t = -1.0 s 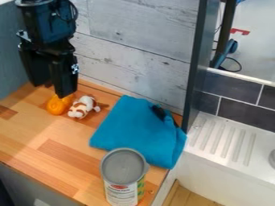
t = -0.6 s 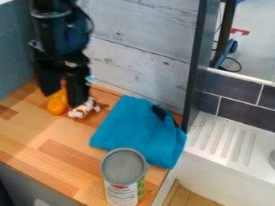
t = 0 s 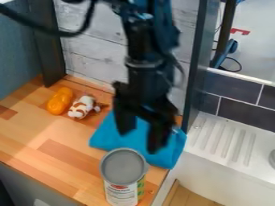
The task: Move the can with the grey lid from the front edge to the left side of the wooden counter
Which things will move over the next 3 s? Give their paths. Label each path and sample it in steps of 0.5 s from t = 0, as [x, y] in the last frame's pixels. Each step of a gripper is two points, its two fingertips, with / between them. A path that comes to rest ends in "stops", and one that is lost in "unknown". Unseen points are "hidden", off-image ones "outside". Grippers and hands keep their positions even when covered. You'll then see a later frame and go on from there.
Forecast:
can with grey lid: [124, 178] [124, 178] [124, 178] [119, 176] [92, 162] [64, 148] [37, 134]
black robot gripper: [125, 132]/[153, 153] [161, 170]/[193, 194] [171, 198]/[205, 204] [146, 203]/[178, 204] [108, 180]/[137, 193] [70, 150]/[95, 162] [31, 120]/[53, 130]

